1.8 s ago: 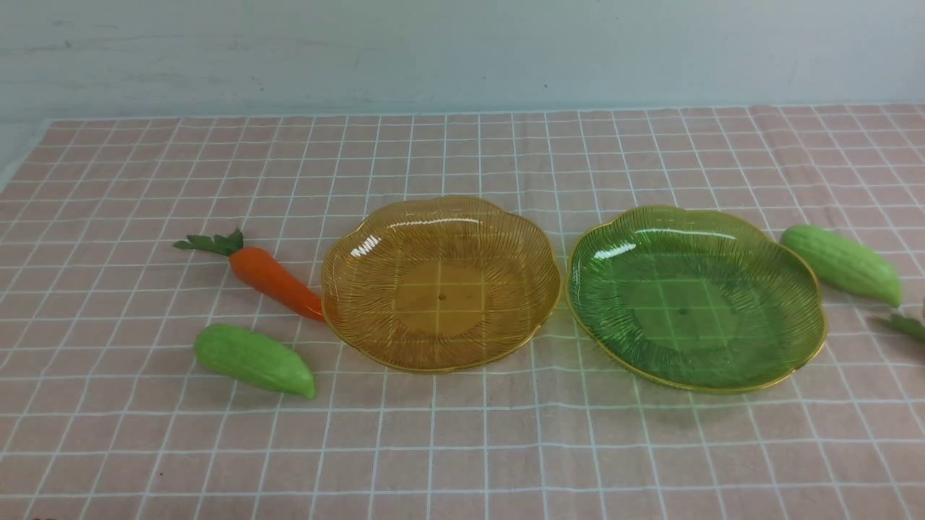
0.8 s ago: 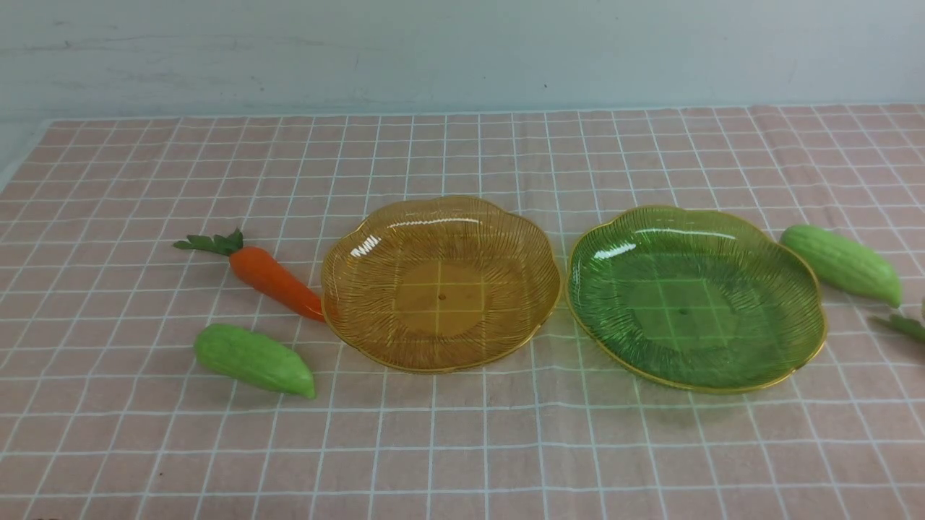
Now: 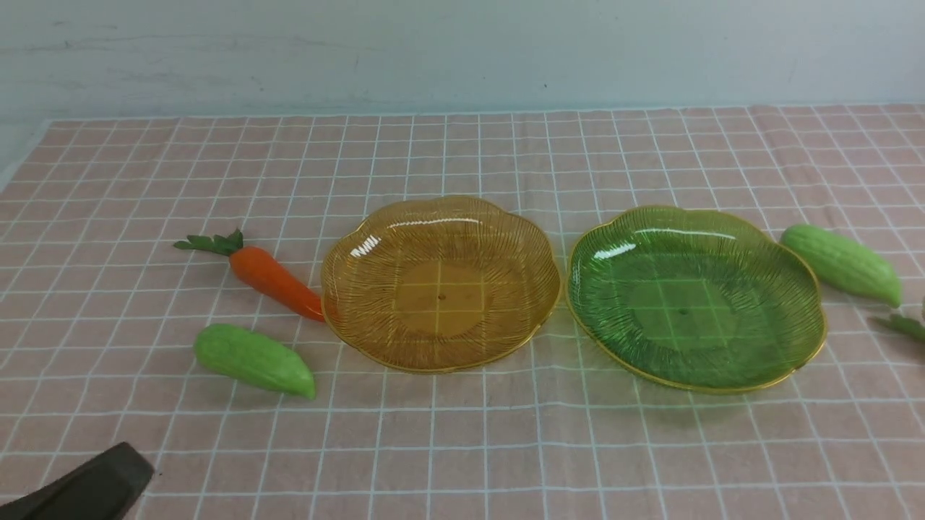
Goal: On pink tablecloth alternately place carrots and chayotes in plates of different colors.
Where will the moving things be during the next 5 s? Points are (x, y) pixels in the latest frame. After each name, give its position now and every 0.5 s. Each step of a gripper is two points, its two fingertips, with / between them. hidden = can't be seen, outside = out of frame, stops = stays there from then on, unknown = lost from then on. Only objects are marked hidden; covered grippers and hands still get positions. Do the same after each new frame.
green chayote: (843, 263) (843, 263) (843, 263) (843, 263) (841, 262) (787, 174) (735, 262) (720, 298) stops
orange carrot with leaves: (913, 326) (913, 326) (913, 326) (913, 326) (913, 326) (913, 326) (913, 326) (913, 326) (913, 326) (917, 303) (738, 279)
left gripper: outside (179, 513)/(176, 465) (184, 512)/(176, 466) (188, 510)/(176, 465) (188, 510)/(176, 465) (188, 509)/(176, 465) (188, 502)/(180, 454) (188, 499)/(181, 450) stops
right gripper: outside (864, 246)/(892, 274) (859, 239)/(904, 242) (835, 259)/(907, 237) (830, 289)/(891, 266) (777, 210)/(833, 196) (737, 237)/(810, 216) outside outside outside outside

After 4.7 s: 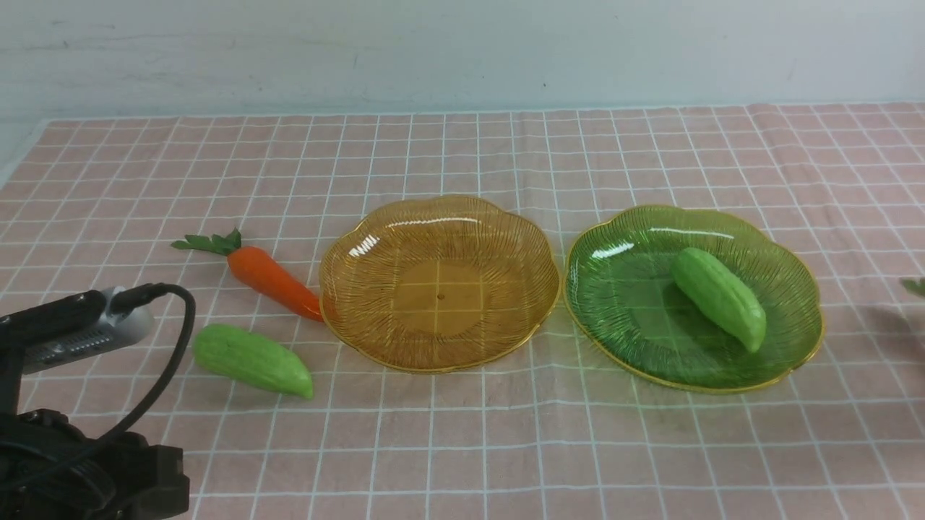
green chayote: (254, 358) (254, 358) (254, 359) (253, 361) (252, 363) (435, 290) (606, 271) (665, 299) (697, 313) stops
orange carrot with leaves: (919, 287) (618, 274) (431, 266) (417, 267) (403, 267) stops
orange carrot with leaves: (264, 274) (264, 274) (264, 274) (264, 274) (264, 274) (264, 274) (264, 274) (264, 274) (264, 274) (267, 265) (282, 220)
left gripper: (186, 501)/(179, 452) (181, 491)/(176, 442) (184, 470)/(189, 418) (199, 431)/(227, 372) (214, 393)/(266, 326) (404, 290)/(455, 254) (524, 248)/(573, 228) (325, 223)/(345, 211) (221, 236)/(244, 222) (232, 271)/(284, 249) (267, 220)/(302, 211)
right gripper: outside outside (498, 251)/(495, 214) (609, 226)/(604, 195) (720, 201)/(713, 176) (715, 214)/(705, 190) (727, 208)/(717, 181) (808, 186)/(797, 154) (842, 191)/(831, 157) (825, 218)/(814, 185) (817, 220)/(807, 188)

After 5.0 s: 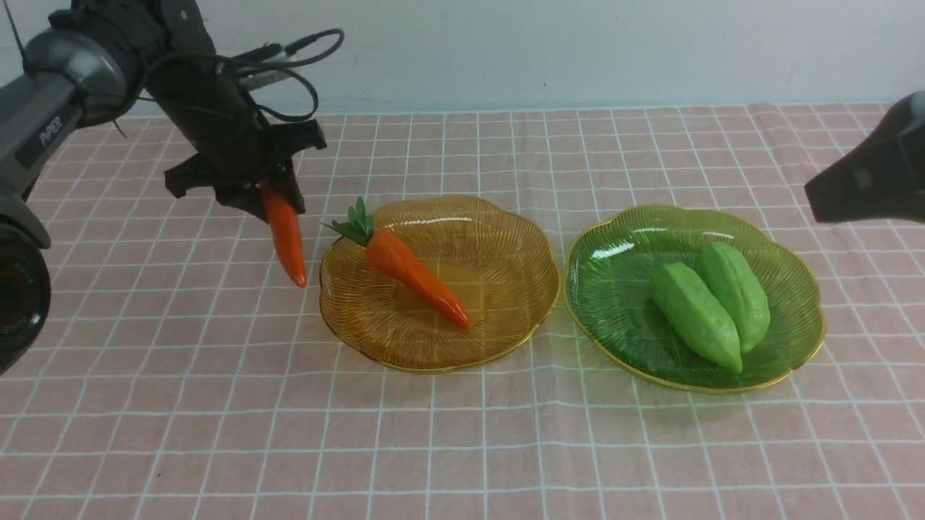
orange carrot with leaves: (282, 220) (319, 251) (356, 283) (360, 282) stops
left gripper: (267, 220)/(302, 211) (293, 206)/(340, 188) (319, 192)/(379, 166) (296, 138)/(333, 119) (273, 83)/(288, 73) (246, 53)/(257, 45) (153, 23)/(165, 18) (108, 369)/(108, 303) (106, 498)/(101, 403) (64, 517)/(82, 452) outside

